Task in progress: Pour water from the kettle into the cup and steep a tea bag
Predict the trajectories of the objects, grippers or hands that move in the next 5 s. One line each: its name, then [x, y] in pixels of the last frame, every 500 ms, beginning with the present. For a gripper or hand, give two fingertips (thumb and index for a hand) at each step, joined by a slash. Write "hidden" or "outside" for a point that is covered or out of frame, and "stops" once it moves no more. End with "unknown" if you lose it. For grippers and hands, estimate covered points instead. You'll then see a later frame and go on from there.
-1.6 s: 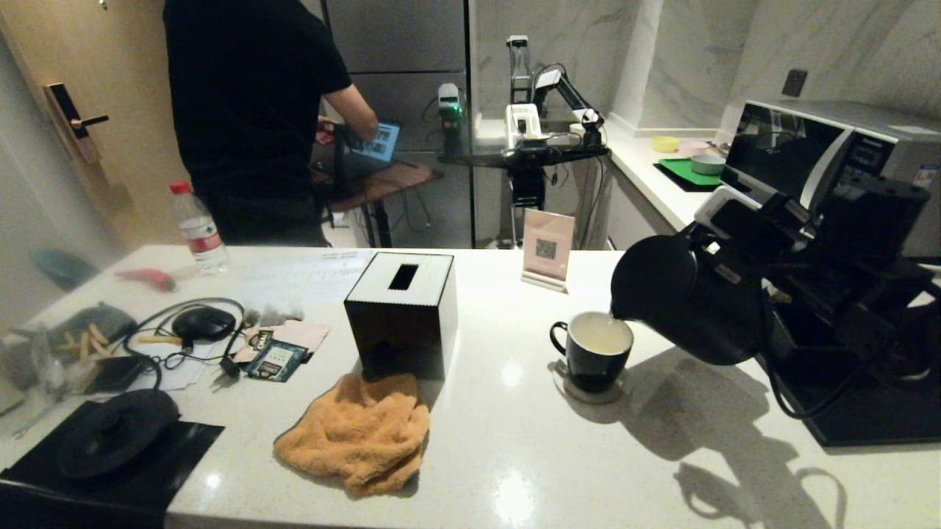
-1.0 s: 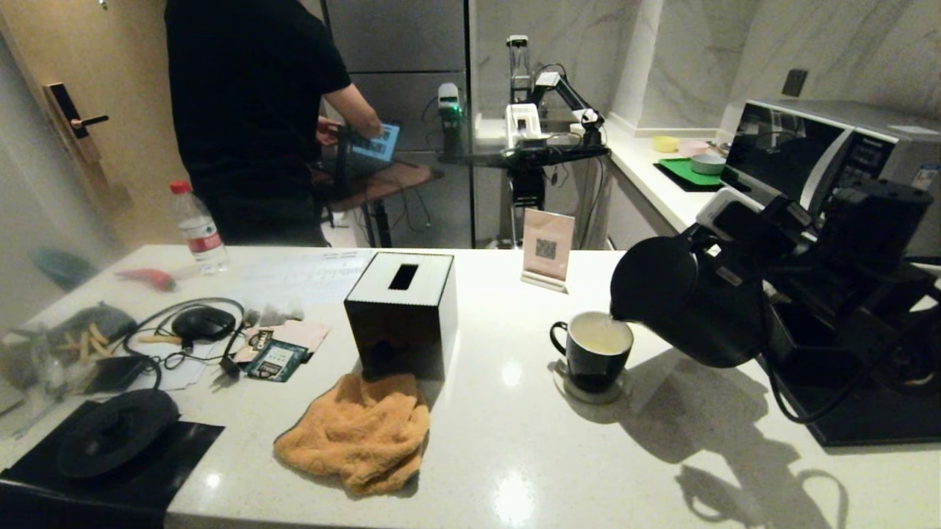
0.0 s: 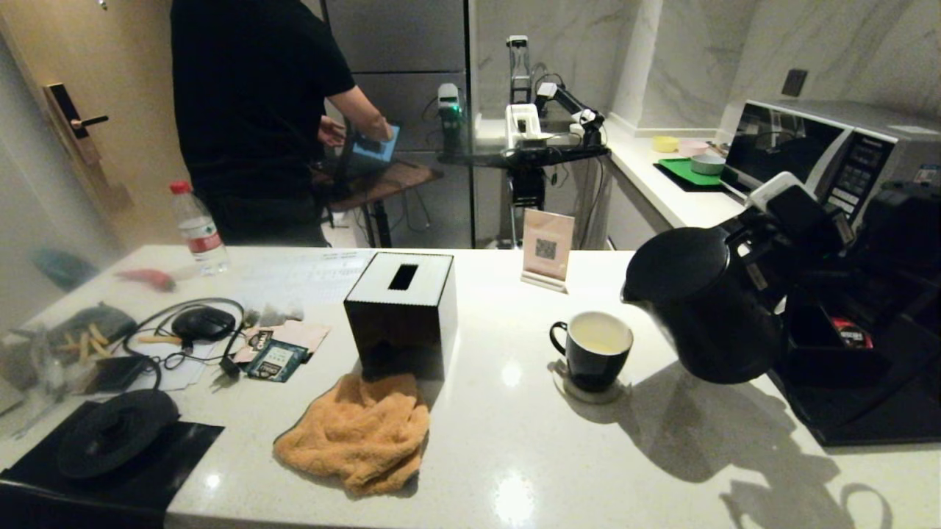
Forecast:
black electric kettle: [707, 303] [737, 311] [766, 319] [800, 327] [880, 332] [916, 332] hidden hidden hidden hidden hidden
hand on the right: [384, 135]/[391, 140] [384, 125]/[392, 132] [384, 115]/[392, 124] [384, 105]/[393, 115] [384, 100]/[393, 109] [384, 110]/[391, 117] [381, 120]/[388, 123] [380, 128]/[387, 131] [379, 137]/[387, 140] [380, 139]/[387, 143] [380, 143]/[387, 148]
hand on the left: [337, 126]/[344, 140] [337, 124]/[344, 138] [337, 122]/[343, 136] [335, 121]/[341, 134] [316, 125]/[324, 135] outside outside outside outside outside outside
robot's right gripper: [739, 224]/[757, 213] [756, 228]/[777, 220] [806, 255]/[830, 251] [876, 275]/[903, 277] outside outside outside outside outside outside outside

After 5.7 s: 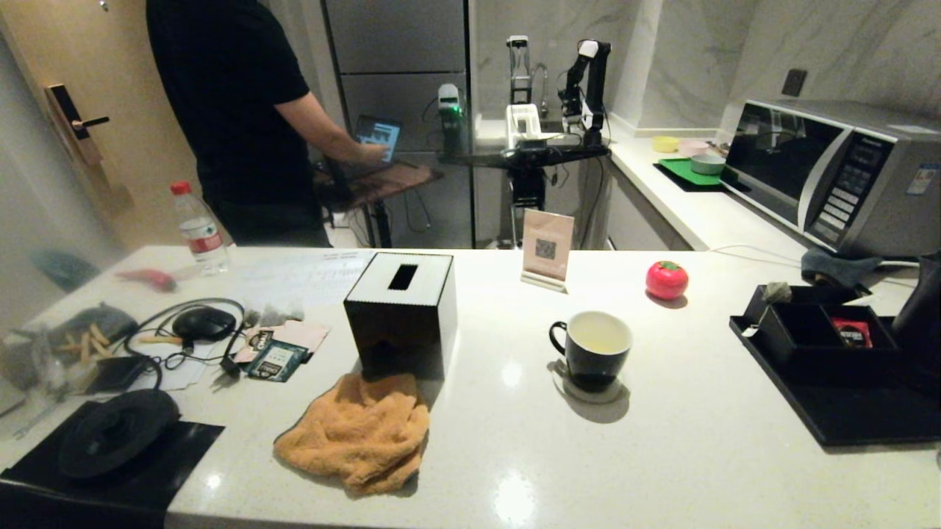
hand on the right: [381, 148]/[388, 154] [384, 147]/[391, 153] [384, 131]/[391, 139] [386, 116]/[392, 125] [393, 117]/[399, 126] [401, 121]/[407, 129] [405, 124]/[411, 133] [403, 119]/[409, 128] [397, 102]/[403, 111] [395, 95]/[404, 105] [398, 97]/[410, 107]
hand on the left: outside outside outside [316, 125]/[322, 138] [332, 121]/[339, 135] [345, 121]/[352, 136] [350, 124]/[355, 139] [345, 121]/[351, 136] [330, 121]/[337, 133] outside [340, 113]/[348, 122]

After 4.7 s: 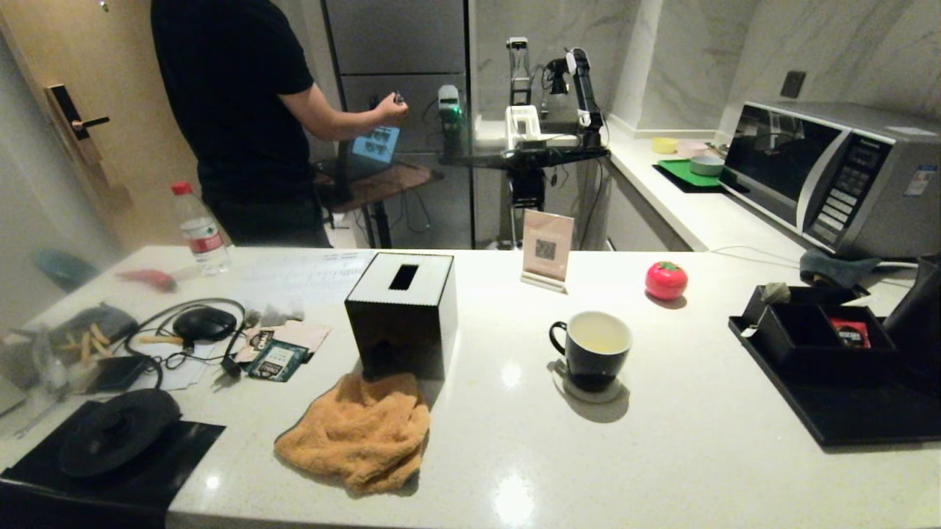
hand on the right: [394, 94]/[406, 104] [400, 98]/[412, 108] [401, 93]/[413, 104] [403, 90]/[415, 102] [404, 88]/[416, 101] [406, 90]/[418, 103] [409, 88]/[421, 103] [388, 90]/[400, 102] [367, 91]/[379, 101] [350, 102]/[361, 109] [344, 125]/[354, 133]
hand on the left: outside [340, 113]/[349, 122] [343, 116]/[350, 125] outside outside outside outside outside outside [287, 141]/[291, 152] [297, 148]/[296, 162]
robot's right gripper: outside outside outside outside [932, 259]/[934, 259] [900, 225]/[903, 225] [866, 218]/[869, 218] [845, 234]/[847, 234] [828, 233]/[830, 233] [817, 247]/[819, 247] [803, 259]/[819, 259]

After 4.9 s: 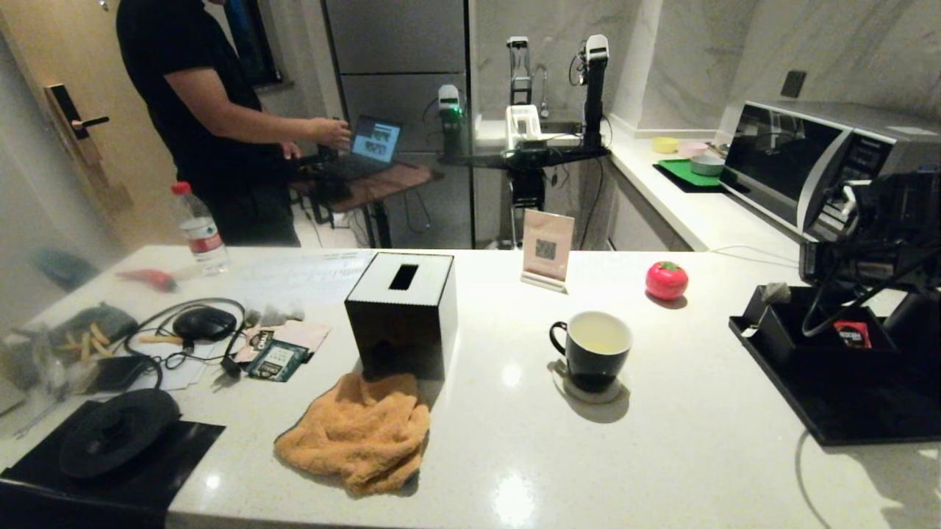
hand on the right: [343, 122]/[353, 129] [350, 134]/[357, 143] [352, 140]/[361, 149] [351, 143]/[358, 152] [342, 152]/[348, 162] [261, 199]/[257, 211] [179, 247]/[166, 260] [218, 226]/[207, 246] [305, 170]/[302, 195] [347, 144]/[354, 156] [350, 140]/[356, 151]
hand on the left: [297, 147]/[296, 160] [298, 152]/[296, 166] [300, 157]/[297, 170] [300, 165]/[298, 179] [303, 166]/[300, 179] [305, 168]/[301, 181] [307, 169]/[303, 182] [303, 172]/[301, 182] [298, 173]/[301, 182] outside outside
robot's right gripper: [810, 257]/[814, 257] [786, 262]/[831, 262] [778, 267]/[840, 268] [774, 267]/[842, 271] [770, 276]/[840, 280] [763, 277]/[833, 282] [757, 282]/[827, 287] [755, 287]/[825, 292] [754, 291]/[824, 297] [753, 293]/[822, 298] [757, 292]/[815, 297]

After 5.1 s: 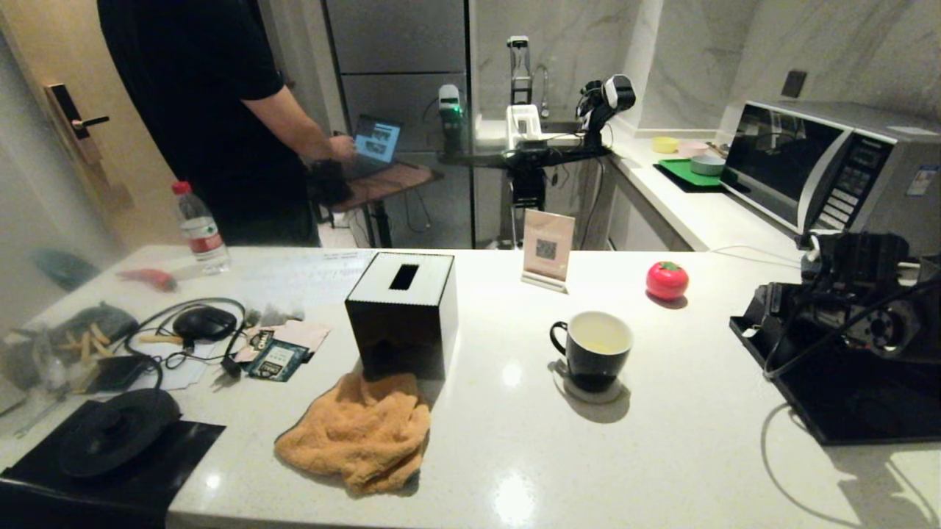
black organizer box: [823, 336] [836, 338] [840, 341] stops
hand on the right: [350, 140]/[356, 150] [356, 113]/[365, 121] [373, 106]/[384, 112] [384, 100]/[396, 108] [389, 98]/[400, 106] [392, 98]/[404, 106] [395, 98]/[407, 106] [397, 98]/[409, 106] stops
hand on the left: outside outside [301, 126]/[309, 137] [318, 122]/[323, 138] [326, 120]/[330, 138] [331, 119]/[335, 137] [334, 119]/[337, 137] [337, 119]/[340, 137] stops
robot's right gripper: [760, 292]/[811, 296] [782, 293]/[789, 294] [785, 287]/[793, 288] [788, 290]/[796, 291] [788, 296]/[796, 297] [776, 297]/[809, 300] [765, 293]/[821, 298] [762, 285]/[828, 291] [763, 277]/[833, 283] [767, 271]/[839, 277] [772, 277]/[848, 283]

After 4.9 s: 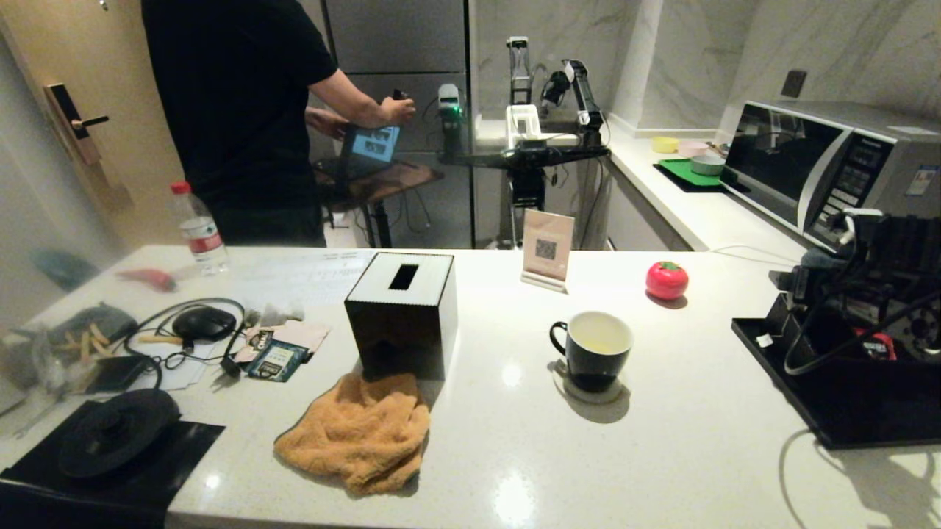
robot's right gripper: [771, 273]/[846, 280] [774, 280]/[850, 286] [776, 266]/[851, 271] [767, 275]/[838, 280] [763, 277]/[833, 282] [761, 280]/[830, 284] [767, 283]/[821, 286] [790, 286]/[792, 286] [791, 283]/[793, 283] [798, 271]/[799, 271] [802, 252]/[804, 252]

